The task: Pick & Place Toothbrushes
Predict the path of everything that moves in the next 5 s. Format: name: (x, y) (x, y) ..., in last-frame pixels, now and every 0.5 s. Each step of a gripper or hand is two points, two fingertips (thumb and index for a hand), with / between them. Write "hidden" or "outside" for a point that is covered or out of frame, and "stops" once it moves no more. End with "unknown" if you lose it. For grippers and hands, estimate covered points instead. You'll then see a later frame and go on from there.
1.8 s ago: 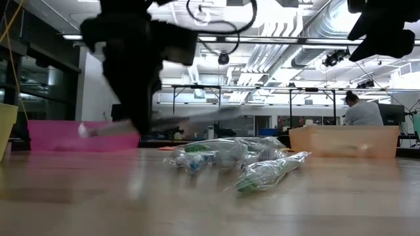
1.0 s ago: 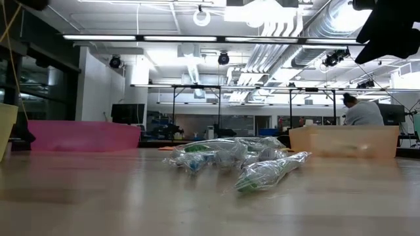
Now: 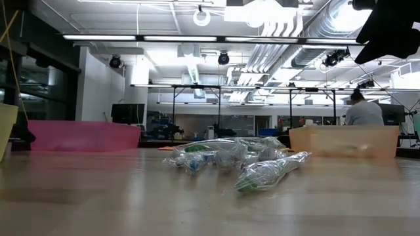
wrapped blue toothbrush: (186, 156) (186, 156) (186, 156) (185, 156) (183, 156) (143, 154) (125, 134) (107, 115) (92, 99) hidden hidden
robot's left gripper: outside (134, 83)/(131, 80) (185, 129)/(194, 128) (194, 137)/(205, 136) (186, 159)/(198, 159) (182, 159)/(184, 160) (163, 110)/(164, 110) (125, 90)/(125, 90) (116, 102)/(116, 102) (114, 103)/(117, 105) (136, 103)/(140, 105)
robot's right gripper: (358, 44)/(357, 62) (357, 44)/(357, 62) (353, 42)/(354, 60) (353, 42)/(354, 60) (353, 42)/(354, 60) (354, 42)/(354, 60) (354, 42)/(354, 60) (343, 42)/(346, 58) (334, 45)/(339, 60) (333, 45)/(338, 60) (340, 46)/(345, 62)

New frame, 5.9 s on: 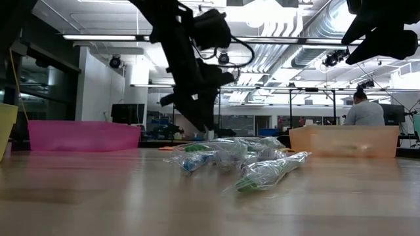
wrapped blue toothbrush: (209, 155) (209, 155) (209, 155) (201, 154) (183, 151) (169, 130) (140, 97) (108, 96) (94, 107) hidden hidden
wrapped teal and white toothbrush: (196, 162) (196, 162) (196, 162) (186, 161) (160, 160) (143, 160) stops
robot's left gripper: (203, 131)/(211, 130) (208, 143)/(217, 141) (215, 146)/(228, 143) (217, 154)/(234, 152) (206, 157)/(210, 158) (210, 137)/(210, 137) (166, 99)/(167, 99) (133, 105)/(134, 105) (110, 117)/(112, 118) (115, 114)/(123, 118) (140, 102)/(135, 100)

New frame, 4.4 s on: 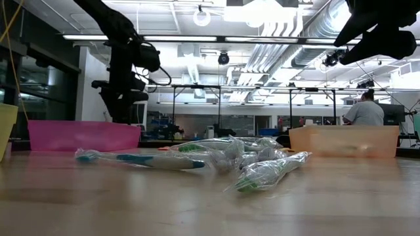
wrapped teal and white toothbrush: (143, 160) (143, 160) (143, 160) (143, 160) (143, 160) (128, 158) (109, 117) (91, 97) (78, 106) (90, 116) (85, 121)
wrapped green toothbrush: (224, 145) (224, 145) (224, 145) (224, 145) (224, 145) (224, 145) (208, 149) (198, 152) stops
robot's left gripper: (113, 116)/(121, 120) (138, 104)/(137, 103) (149, 92)/(136, 89) (141, 121)/(121, 120) (128, 161)/(106, 165) (114, 166)/(113, 166) (84, 114)/(84, 114) (89, 82)/(89, 82) (83, 111)/(84, 111) (86, 116)/(88, 116) (85, 116)/(91, 117)

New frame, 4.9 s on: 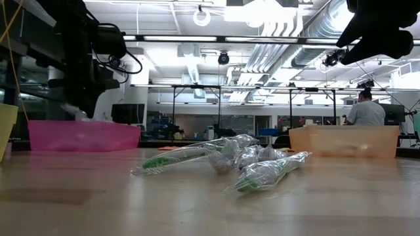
wrapped teal and white toothbrush: (87, 119) (80, 130) stops
wrapped green toothbrush: (198, 152) (198, 152) (198, 152) (198, 152) (198, 152) (198, 152) (197, 153) (197, 154) (197, 142) (210, 72) (241, 22)
robot's left gripper: (86, 116)/(90, 117) (116, 112)/(124, 109) (141, 97)/(145, 91) (174, 115)/(176, 106) (209, 129)/(211, 120) (204, 145)/(206, 138) (198, 149)/(200, 144) (195, 159)/(197, 157) (193, 155)/(193, 155) (219, 71)/(220, 70) (251, 12)/(251, 11)
robot's right gripper: (338, 48)/(343, 63) (340, 48)/(345, 63) (340, 48)/(345, 63) (343, 48)/(347, 64) (344, 49)/(347, 64) (344, 48)/(347, 64) (343, 49)/(346, 64) (343, 49)/(346, 64) (346, 49)/(349, 65) (348, 29)/(348, 49) outside

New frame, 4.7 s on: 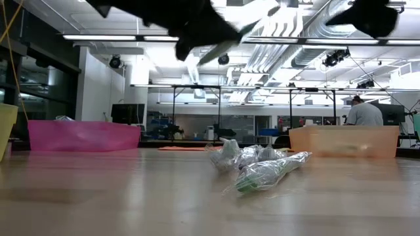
wrapped green toothbrush: (238, 35) (243, 15) (255, 14) (273, 30) (293, 51) (326, 93) (346, 115) (348, 134) (348, 148) stops
hand on the left: outside outside outside outside outside outside outside outside (346, 116)/(345, 117) (335, 112)/(338, 113) (324, 107)/(327, 108)
hand on the right: outside outside outside outside outside outside outside (355, 120)/(351, 121) (352, 116)/(348, 117) (341, 110)/(337, 112) (329, 105)/(324, 107)
robot's left gripper: (240, 39)/(240, 38) (253, 3)/(253, 1) outside (251, 6)/outside (222, 37)/(223, 32) (207, 65)/(208, 64) (197, 77)/(197, 77) (191, 83)/(191, 83) (189, 86)/(188, 87) (199, 107)/(192, 110) (221, 129)/(207, 135)
robot's right gripper: (330, 4)/(329, 28) outside outside outside (288, 42)/(288, 43) (319, 78)/(320, 79) (331, 99)/(332, 99) (330, 112)/(334, 112) (321, 103)/(334, 105) (316, 77)/(327, 82) (316, 68)/(325, 74)

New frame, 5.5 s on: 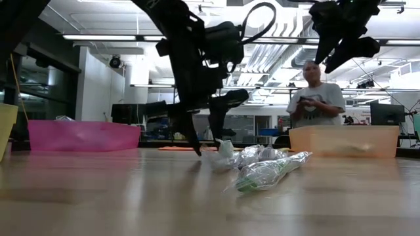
wrapped pale green toothbrush: (222, 150) (220, 150) (213, 151) (203, 152) (195, 153) (188, 153) (187, 153) (187, 154) (188, 155) (196, 136) (222, 88)
wrapped white toothbrush: (228, 161) (227, 161) (225, 161) (219, 161) (211, 160) (211, 160) (211, 161) (214, 161) (217, 161) (224, 160) (224, 160)
hand on the left: (302, 100)/(306, 101) (288, 92)/(293, 92) (273, 79)/(279, 80) (263, 67)/(271, 67) (258, 53)/(266, 54) (250, 42)/(259, 42) (253, 36)/(262, 34) (275, 36)/(284, 36) (303, 37)/(312, 40) (335, 52)/(345, 54) (352, 62)/(362, 64)
hand on the right: (307, 99)/(301, 101) (294, 90)/(288, 93) (279, 76)/(272, 80) (272, 59)/(264, 67) (270, 40)/(263, 50) (264, 29)/(257, 37) (268, 28)/(261, 31) (290, 30)/(282, 29) (315, 32)/(309, 28) (346, 50)/(345, 47) (360, 64)/(377, 60)
robot's left gripper: (218, 151)/(200, 156) (223, 143)/(205, 147) (201, 160)/(191, 161) (170, 159)/(170, 159) (171, 152)/(170, 152) (160, 150)/(160, 150) (184, 134)/(170, 132) (185, 153)/(163, 152) (172, 158)/(171, 158) (173, 143)/(173, 143) (216, 88)/(216, 88)
robot's right gripper: (317, 65)/(327, 72) (318, 65)/(327, 72) (318, 65)/(327, 72) (318, 64)/(327, 72) (319, 61)/(327, 67) (325, 56)/(332, 63) (327, 56)/(334, 63) (327, 56)/(334, 63) (331, 54)/(337, 61) (351, 34)/(354, 45) (363, 21)/(363, 35)

